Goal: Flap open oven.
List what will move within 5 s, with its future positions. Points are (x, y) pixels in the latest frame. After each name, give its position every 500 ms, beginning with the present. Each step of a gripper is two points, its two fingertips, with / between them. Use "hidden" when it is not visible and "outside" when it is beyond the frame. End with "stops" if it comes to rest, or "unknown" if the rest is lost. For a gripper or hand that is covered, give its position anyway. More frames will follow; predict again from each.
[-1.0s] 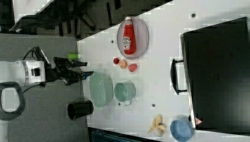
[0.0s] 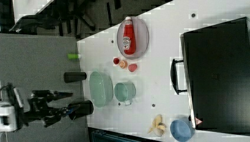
oven door with black handle: (184, 76) (184, 76) (184, 76) (184, 76) (184, 76) (184, 76) (184, 76) (184, 76) (182, 76) (179, 76) (176, 75)
black robot gripper: (73, 95)/(80, 106) (95, 95)/(100, 102) (119, 92)/(122, 95) (147, 80)/(151, 82) (161, 79)/(165, 80) (175, 78)/(179, 79) (180, 77)/(184, 77) (180, 78)/(184, 77) (176, 79)/(180, 79) (172, 80)/(175, 80) (167, 81)/(170, 82)

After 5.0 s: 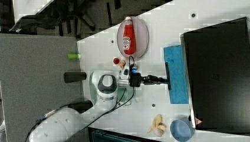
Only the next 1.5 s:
black robot gripper: (166, 81)/(170, 82) (159, 78)/(162, 78) (146, 72)/(149, 73) (116, 62)/(118, 64)

